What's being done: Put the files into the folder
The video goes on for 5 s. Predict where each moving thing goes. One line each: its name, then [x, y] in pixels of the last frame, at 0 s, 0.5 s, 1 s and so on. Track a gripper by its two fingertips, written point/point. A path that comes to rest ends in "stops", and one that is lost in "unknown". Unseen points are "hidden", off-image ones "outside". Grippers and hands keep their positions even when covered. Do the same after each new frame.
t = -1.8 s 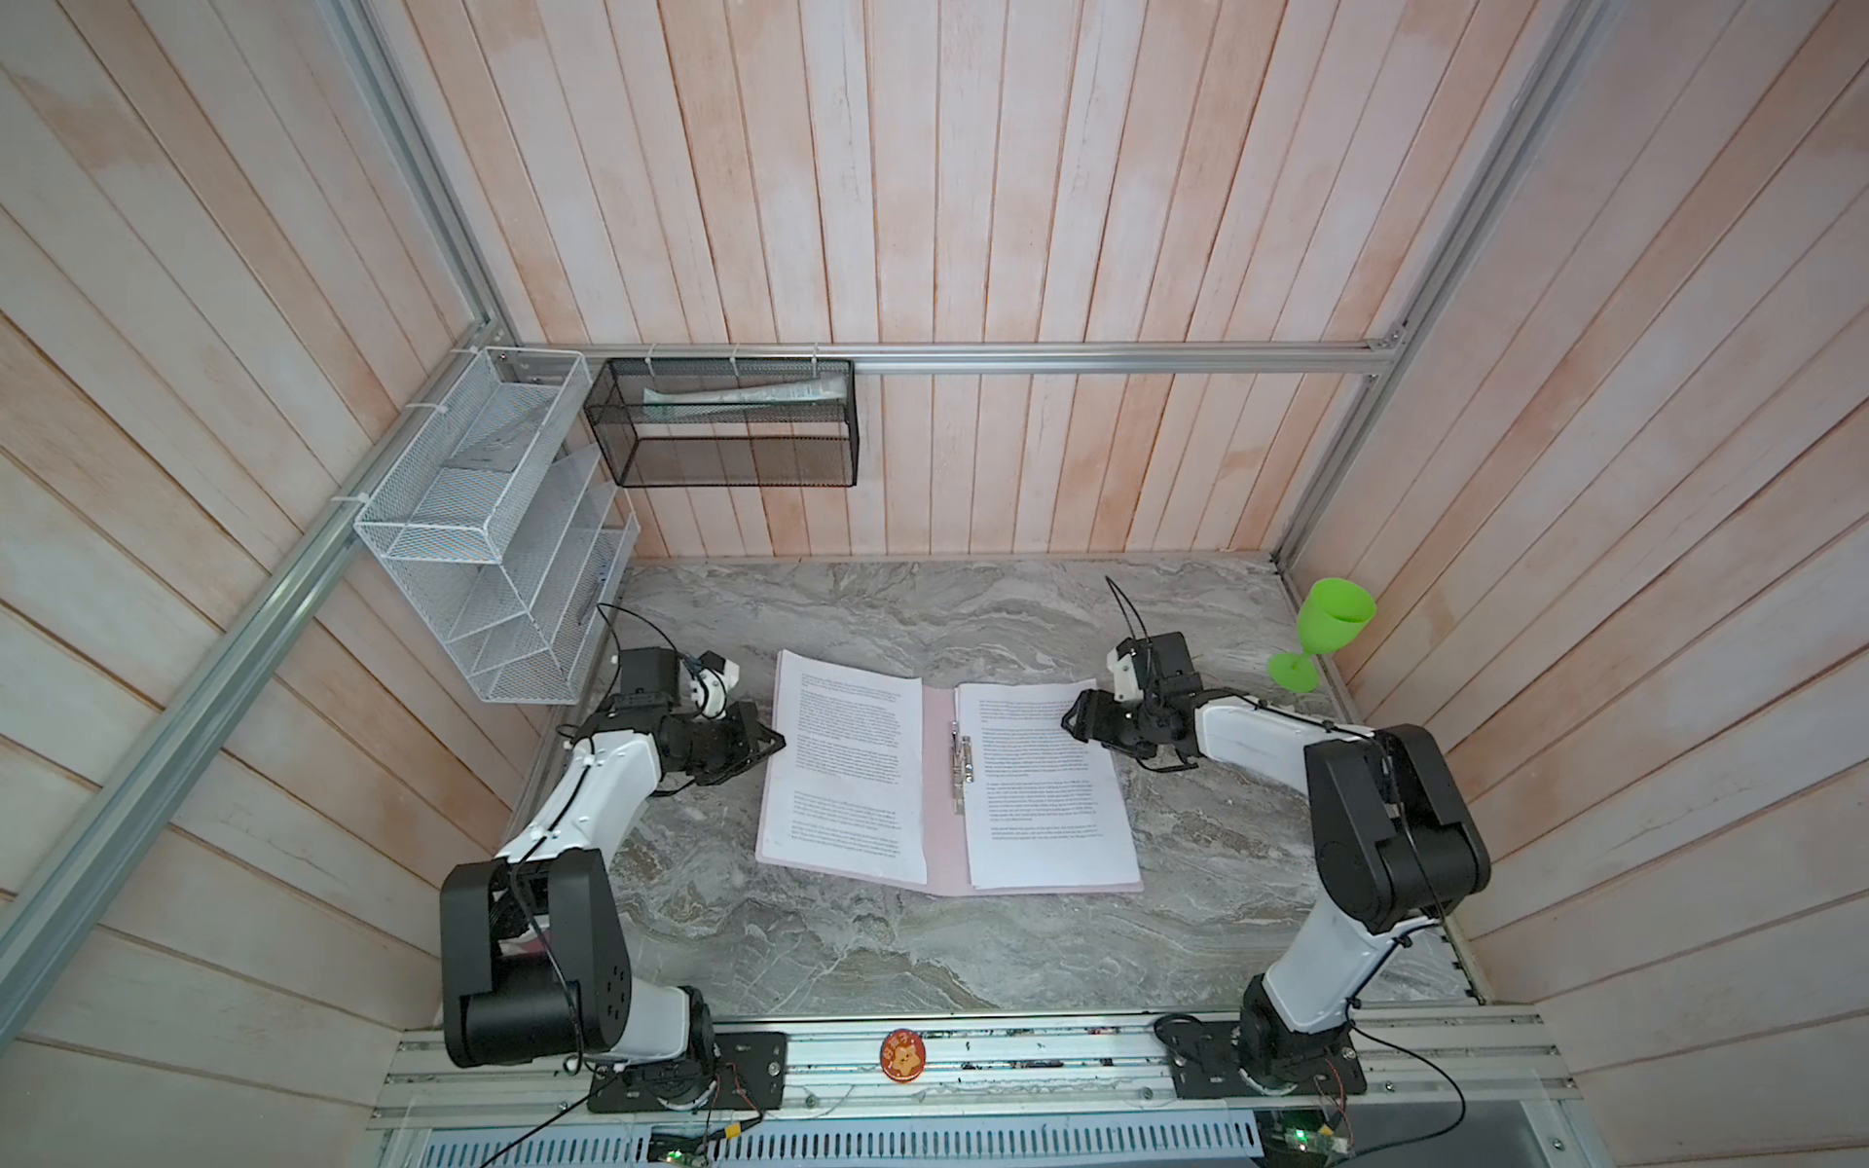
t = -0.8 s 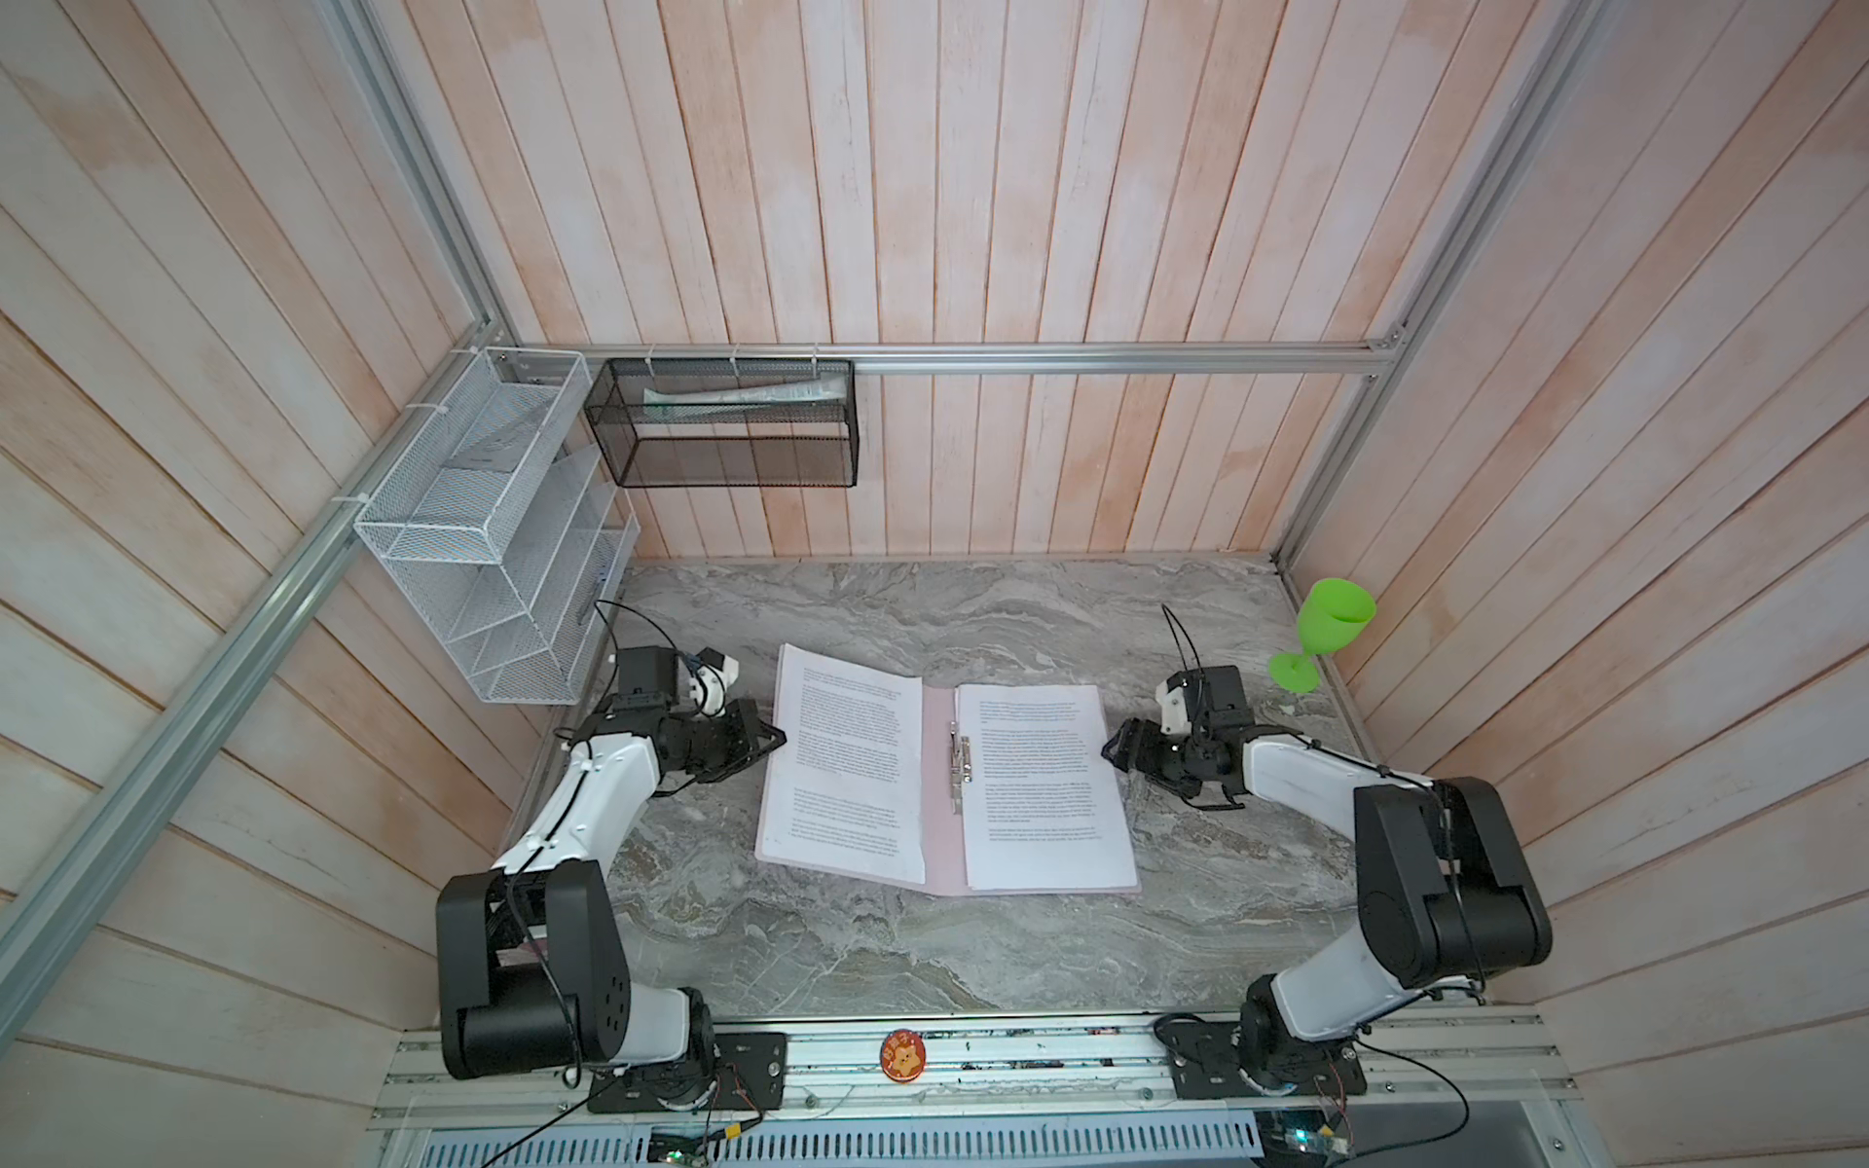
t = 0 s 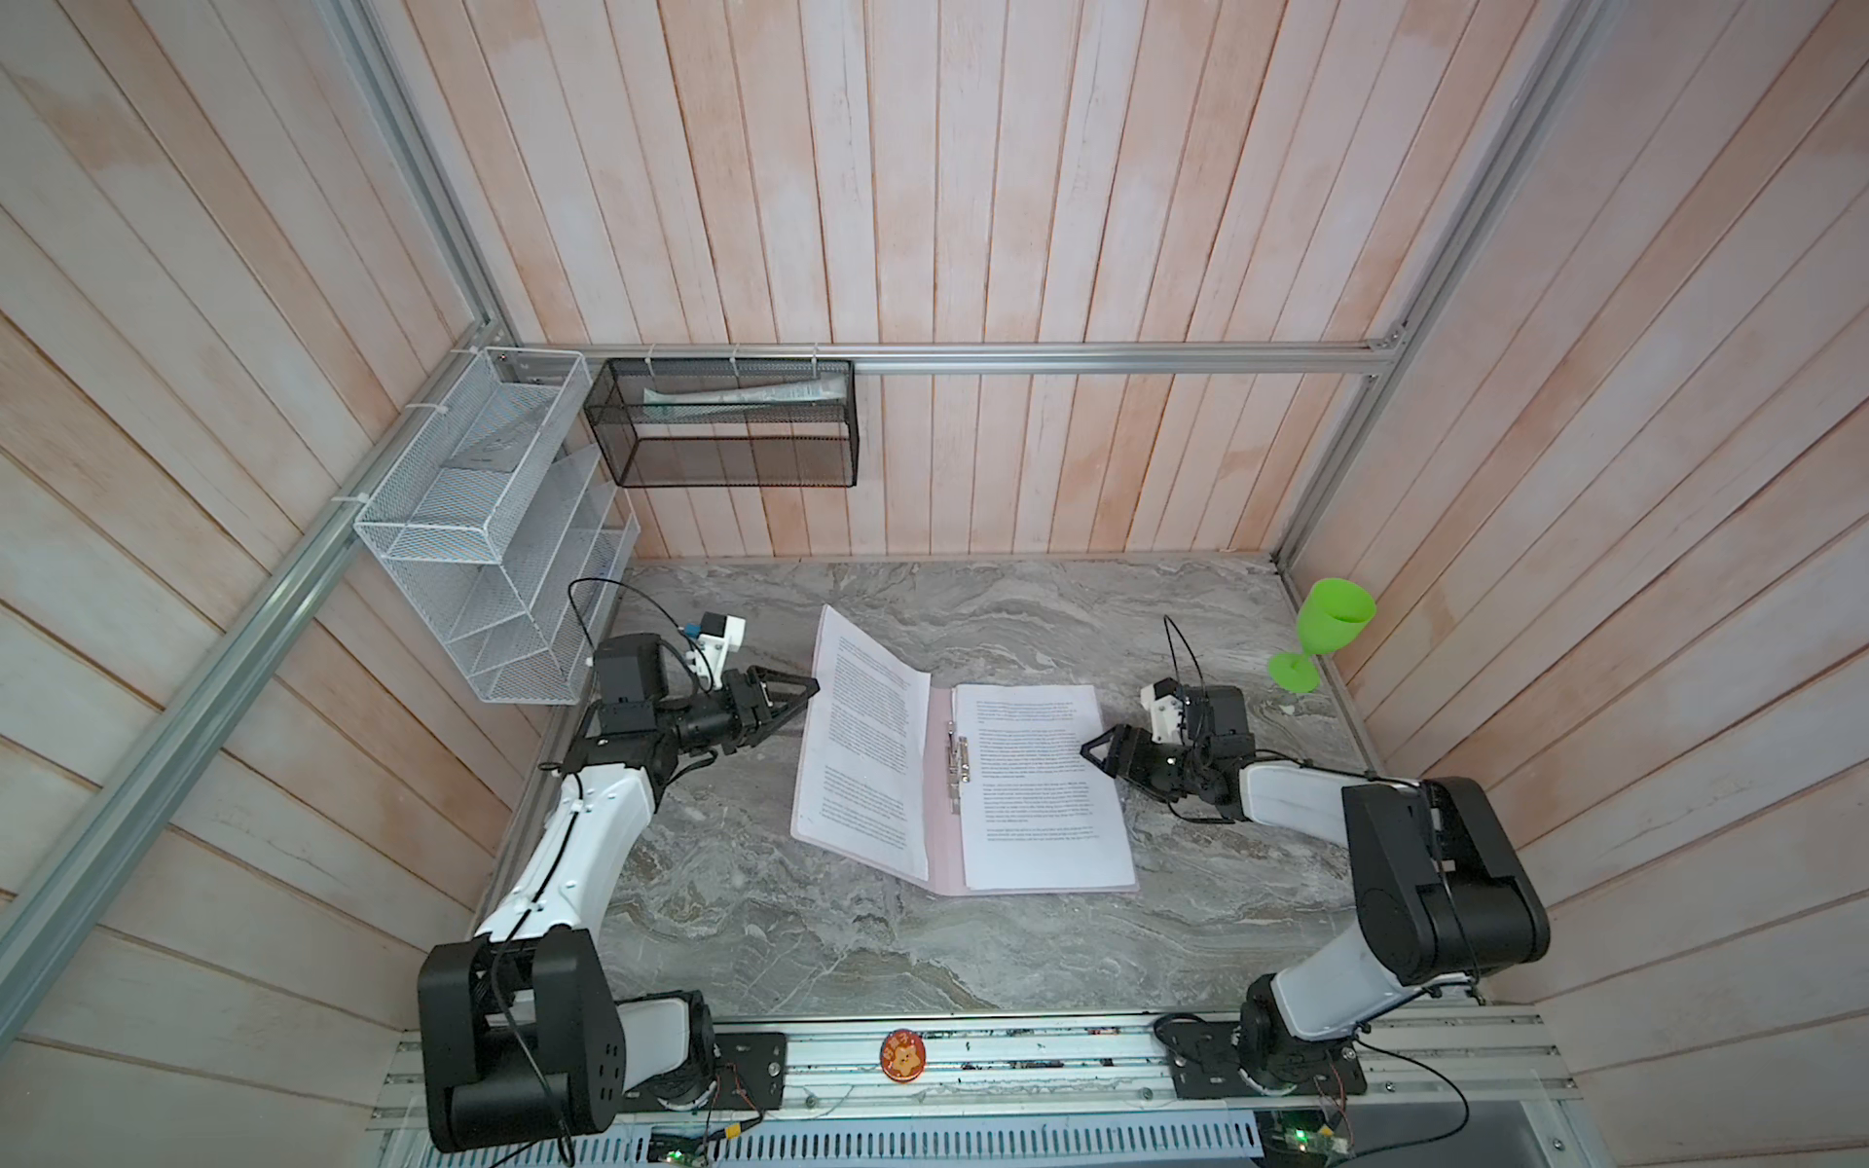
pink folder with printed pages: [961, 771] [983, 768] [1004, 771] [1016, 774] [1016, 775] [1002, 774] [978, 771] [972, 773] stops
robot's left gripper: [807, 700]/[818, 686] [852, 693]/[860, 681] [942, 683]/[952, 673] [994, 707]/[1007, 698] [945, 686]/[959, 679] [857, 697]/[877, 685] [855, 705]/[868, 698] [850, 710]/[856, 707] [843, 714]/[843, 713] stops
robot's right gripper: [1084, 751]/[1115, 769] [1079, 753]/[1107, 770] [1077, 758]/[1102, 776] [1118, 752]/[1143, 775] [1019, 708]/[1045, 718] [899, 679]/[925, 679] [878, 691]/[904, 692] [948, 696]/[971, 702] [966, 729]/[984, 735] [957, 732]/[973, 736] [948, 715]/[963, 718]

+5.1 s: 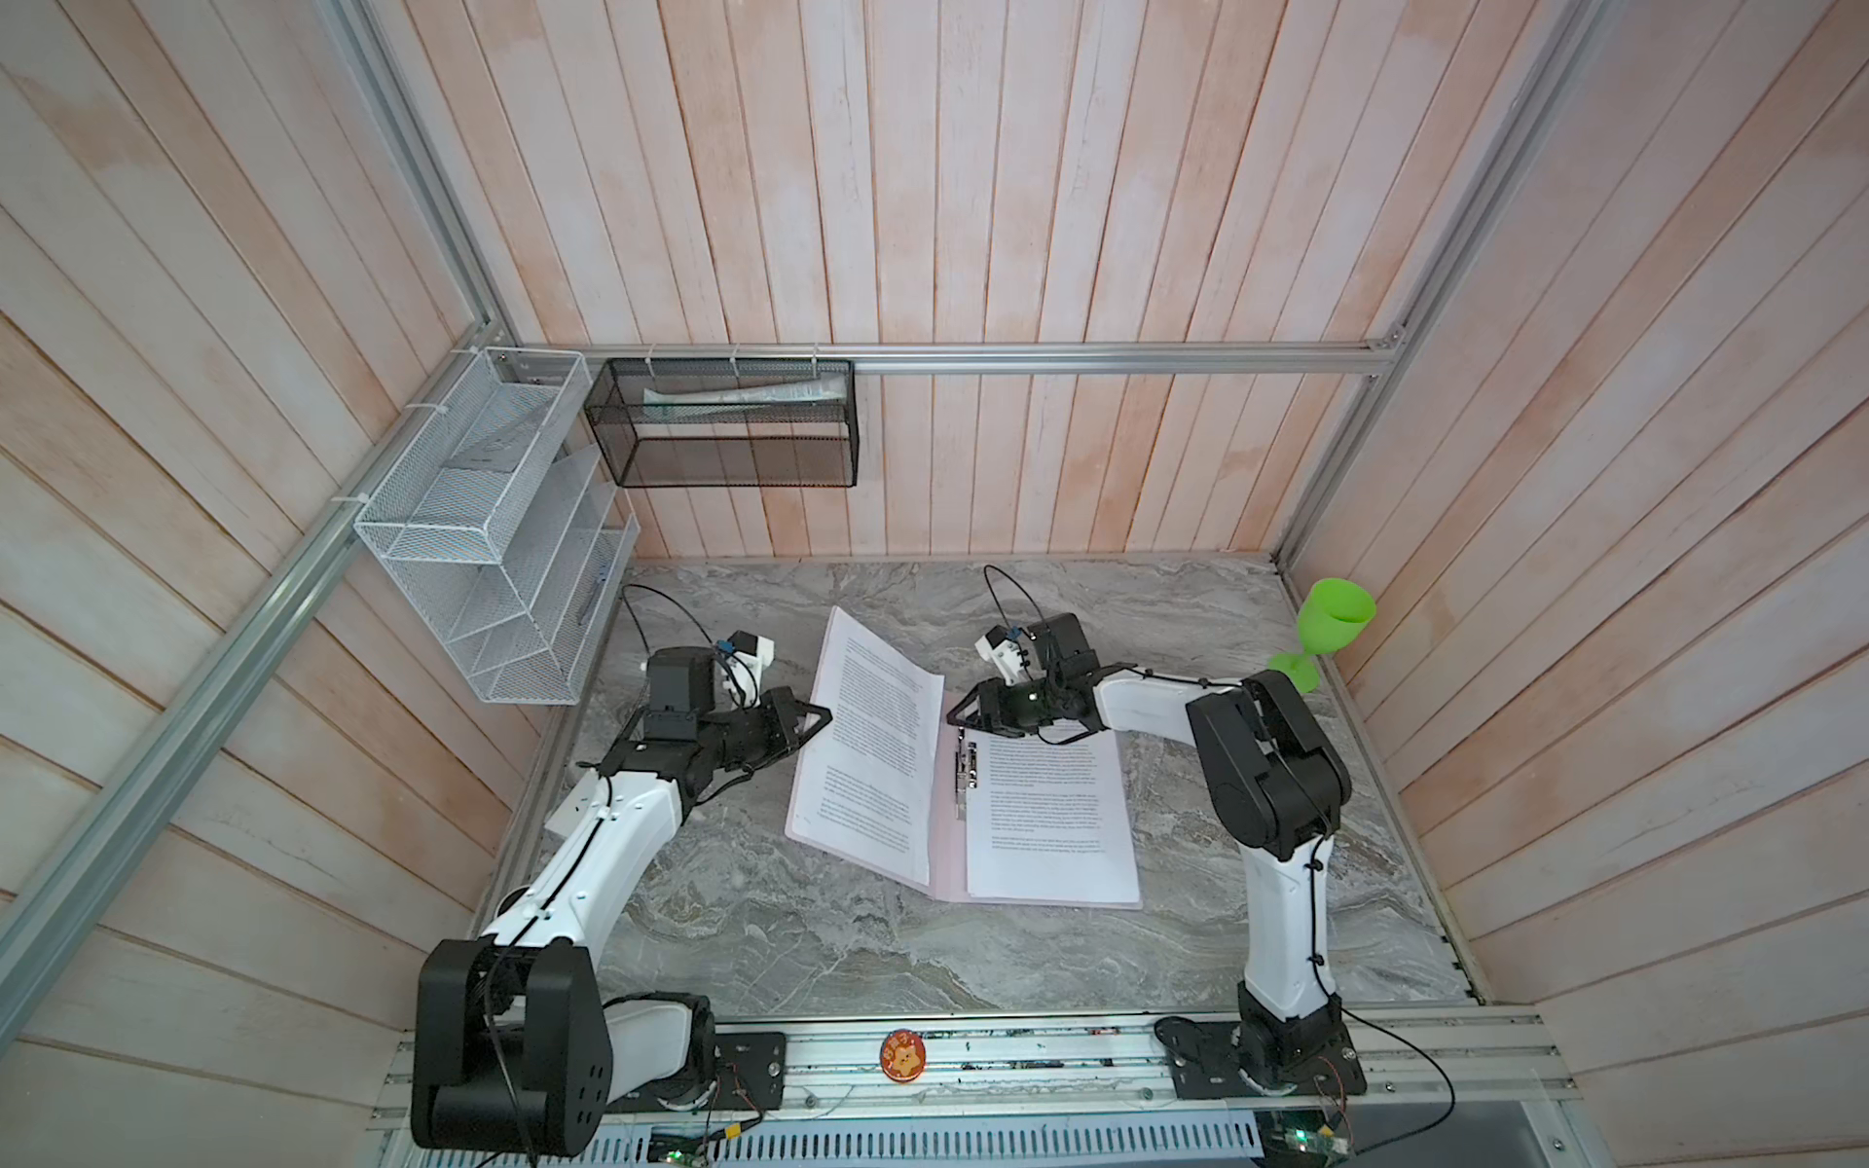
robot's right gripper: [948, 718]/[963, 722] [936, 722]/[952, 725] [927, 728]/[942, 730] [920, 742]/[935, 744] [937, 709]/[952, 712] [967, 735]/[975, 740] [968, 761]/[975, 766] [958, 760]/[964, 764] [955, 767]/[958, 770] [958, 782]/[961, 785] [961, 781]/[964, 785]

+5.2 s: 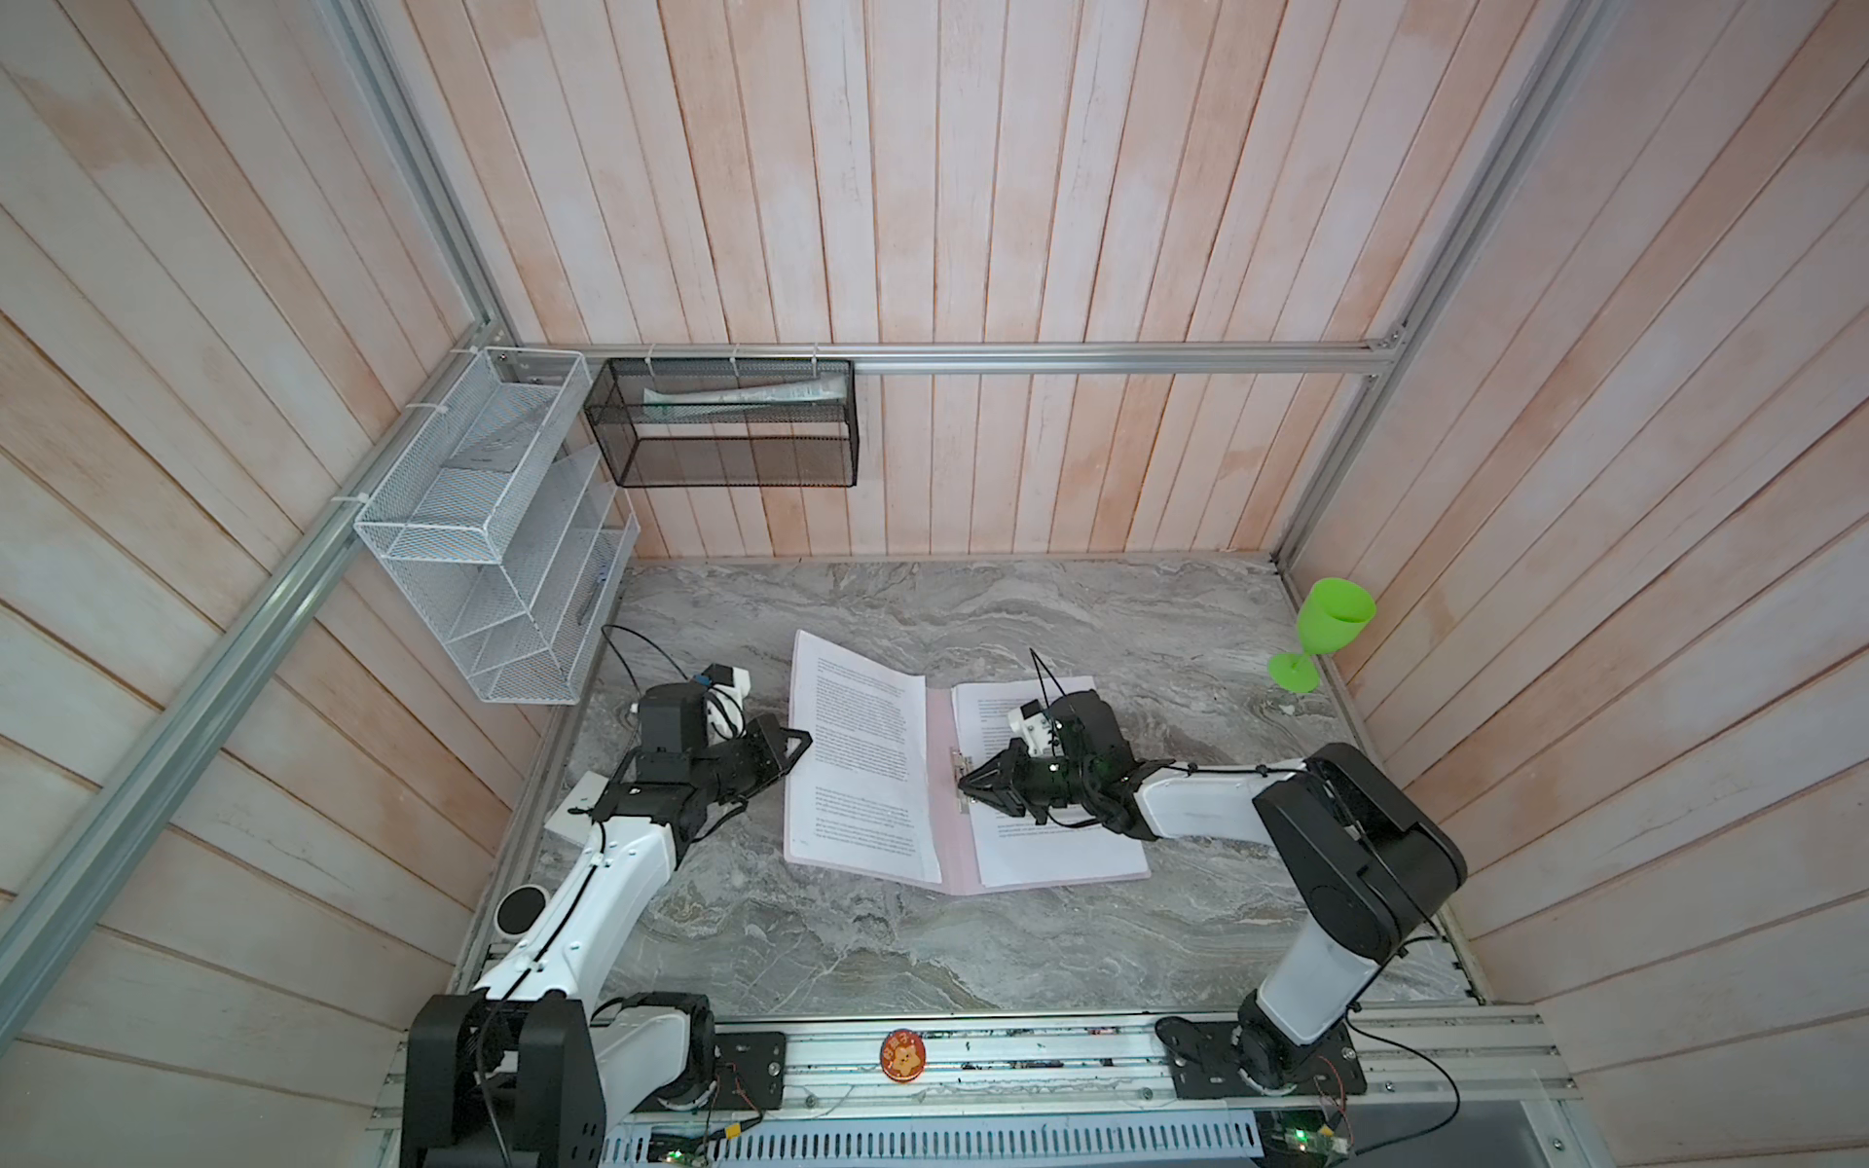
robot's left gripper: [808, 739]/[809, 739] [808, 740]/[809, 739] [809, 739]/[809, 739] [809, 741]/[810, 740] [808, 737]/[809, 737] [809, 722]/[809, 722] [802, 709]/[802, 709] [841, 700]/[858, 689] [965, 704]/[983, 690] [982, 699]/[1000, 685] [999, 741]/[1019, 728]
robot's right gripper: [960, 783]/[963, 787] [962, 788]/[963, 788] [969, 794]/[969, 794] [972, 808]/[972, 808] [966, 807]/[966, 808] [957, 804]/[963, 811] [1053, 756]/[1071, 772] [1064, 753]/[1083, 768] [1060, 752]/[1076, 766] [1060, 754]/[1077, 768] [1097, 768]/[1115, 785]

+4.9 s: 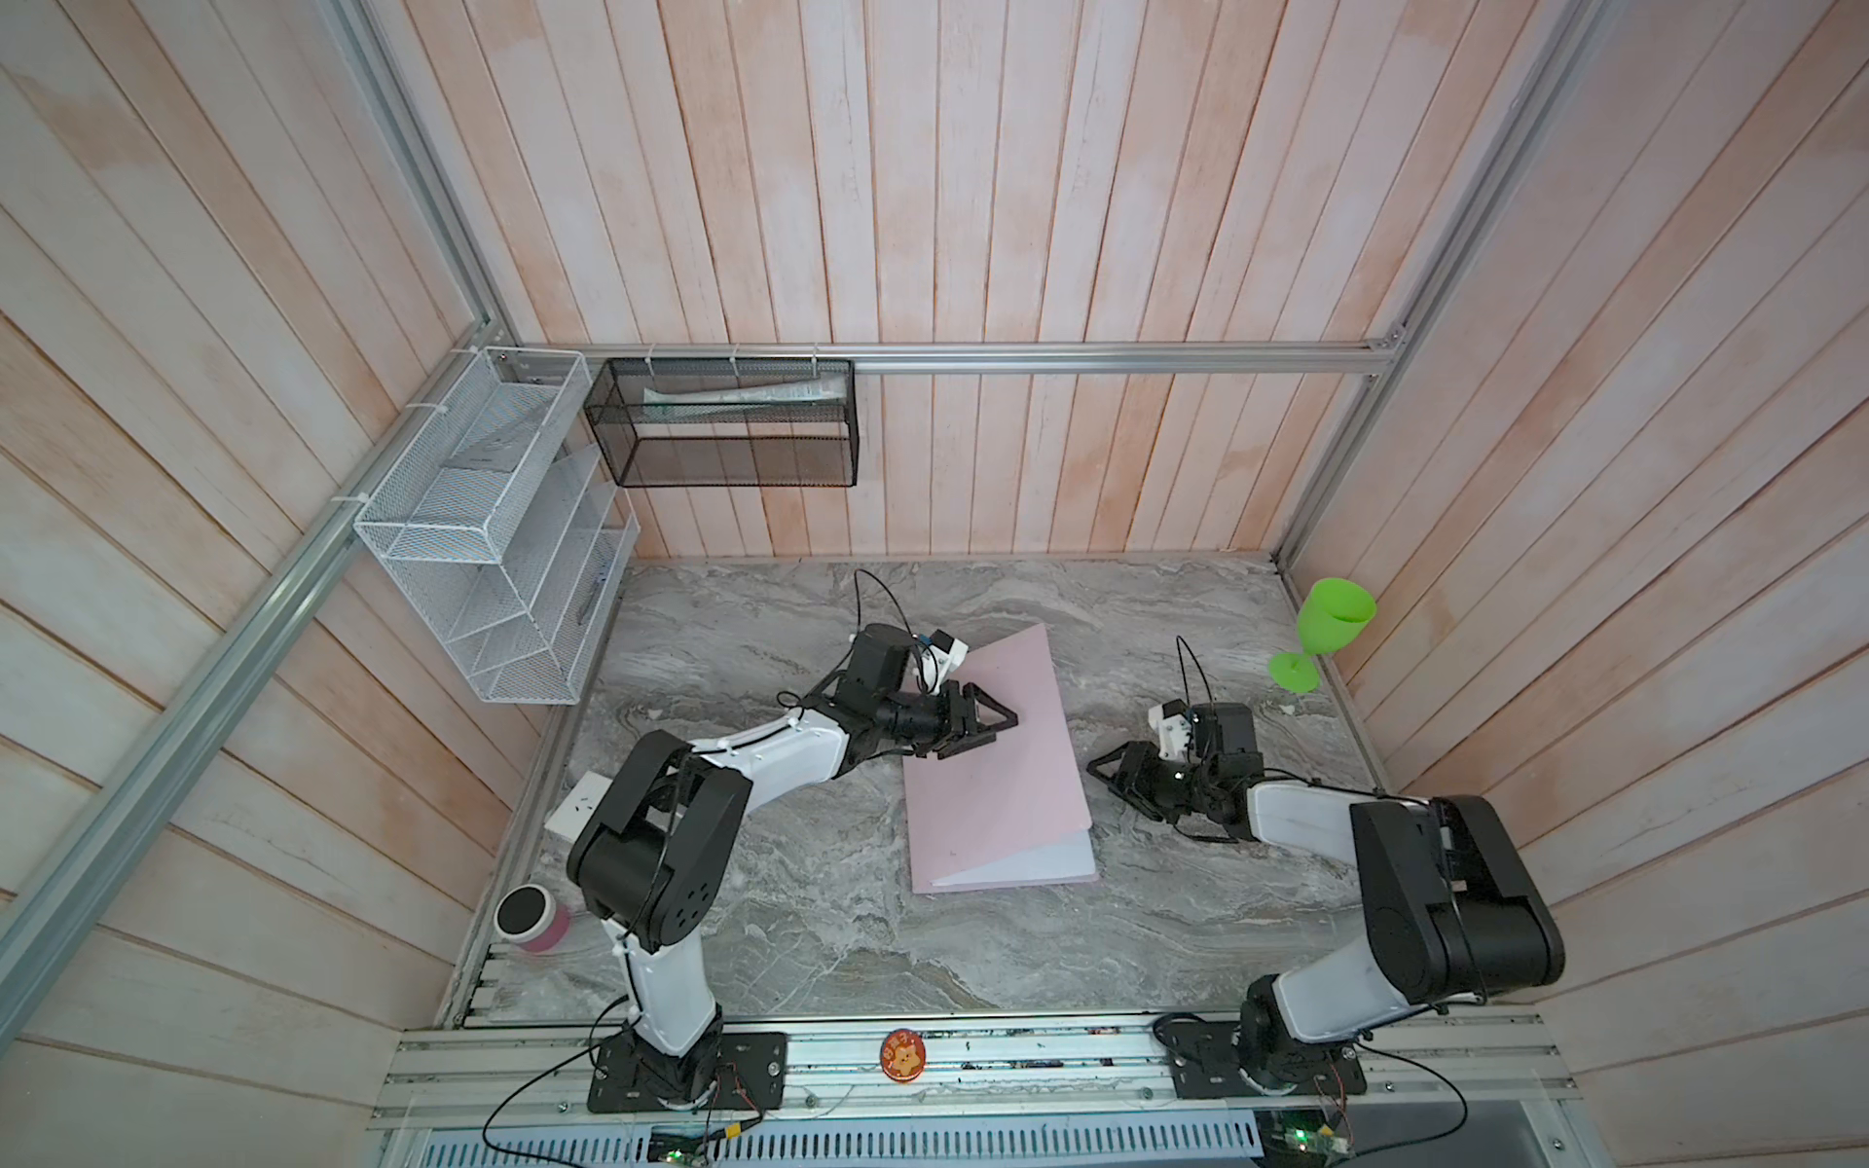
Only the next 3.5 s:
robot's left gripper: [996, 734]/[1016, 720] [993, 773]/[1015, 763] [938, 695]/[999, 695] [790, 691]/[868, 696] [665, 741]/[744, 729] [671, 723]/[745, 711] stops
robot's right gripper: [1091, 767]/[1109, 784] [1121, 767]/[1141, 785] [1111, 677]/[1131, 689] [1020, 650]/[1045, 654] [1012, 683]/[1069, 683] [1150, 697]/[1222, 703] [1217, 721]/[1287, 741] [1201, 705]/[1271, 716]

